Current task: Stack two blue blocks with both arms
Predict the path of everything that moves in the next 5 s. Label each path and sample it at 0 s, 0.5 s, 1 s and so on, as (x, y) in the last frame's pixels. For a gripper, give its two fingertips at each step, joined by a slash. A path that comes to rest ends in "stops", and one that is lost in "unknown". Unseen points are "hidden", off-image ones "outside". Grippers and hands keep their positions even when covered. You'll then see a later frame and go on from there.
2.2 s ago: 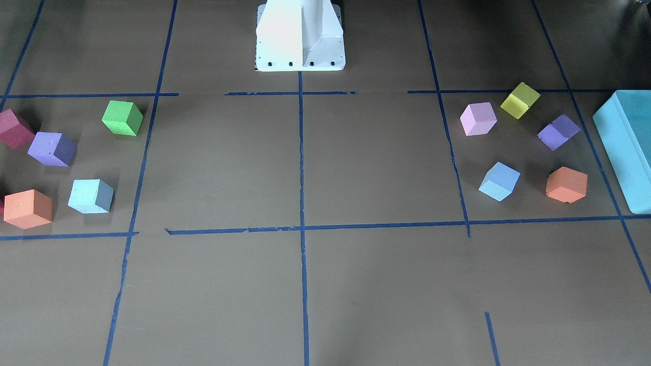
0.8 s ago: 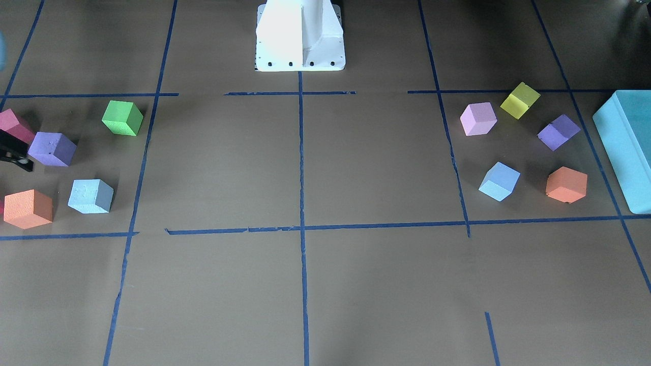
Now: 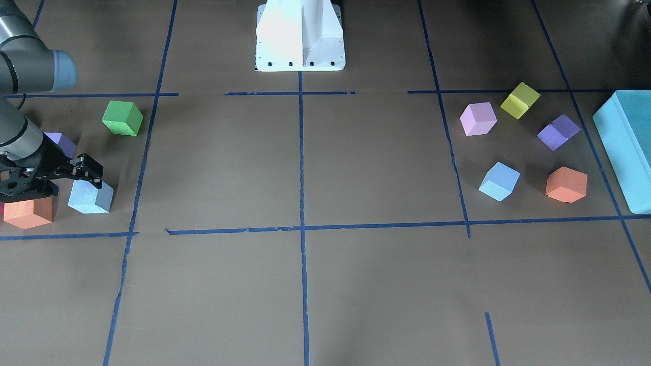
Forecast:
light blue block: (91, 196) (93, 197) (96, 198) (173, 193) (271, 187) (297, 186) (308, 185) stops
robot's left gripper: outside outside outside outside outside outside outside outside outside outside outside/(641, 131)
robot's right gripper: (99, 186)/(58, 192) (105, 188)/(65, 194) (112, 191)/(78, 196) (158, 198)/(135, 202) (278, 186)/(256, 185) (318, 178)/(297, 177) (326, 178)/(293, 177) (329, 177)/(290, 176) (246, 186)/(201, 189) (74, 179)/(22, 194) outside

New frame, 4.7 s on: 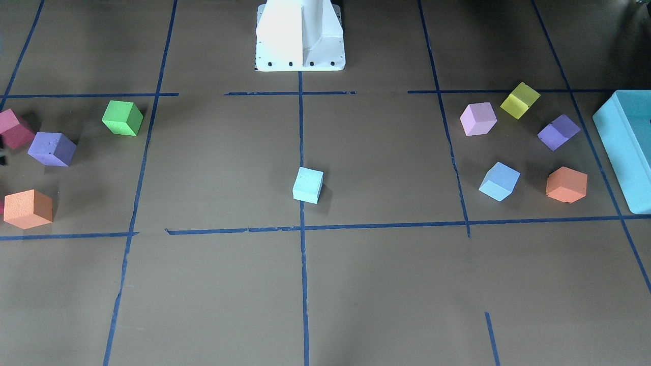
light blue block: (499, 181) (499, 181) (499, 181) (499, 181) (497, 181) (495, 181) (469, 186) (434, 187) (382, 183) (329, 178) (307, 176)
robot's left gripper: outside outside/(612, 138) (577, 173)/(544, 148) (537, 174)/(506, 154) (519, 185)/(488, 168) (506, 189)/(481, 176) (488, 191)/(469, 181) (430, 189)/(410, 182) (339, 178)/(318, 173) (316, 179)/(295, 174) (316, 181)/(295, 176)
robot's right gripper: (5, 163)/outside outside outside stops

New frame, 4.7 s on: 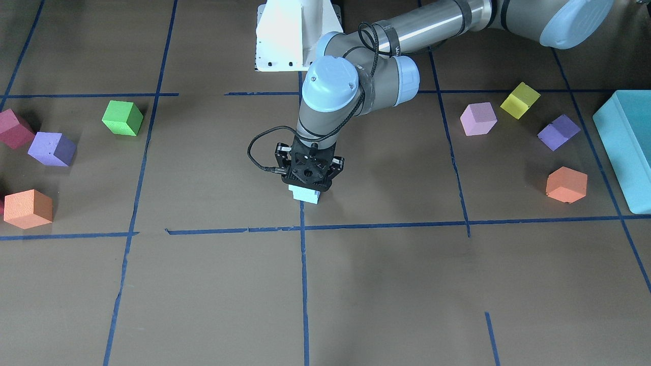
robot's left gripper: (315, 180)/(294, 175) (316, 181)/(296, 176) (327, 180)/(290, 171) (337, 166)/(298, 155) (461, 172)/(421, 154) outside/(608, 144) outside outside stops

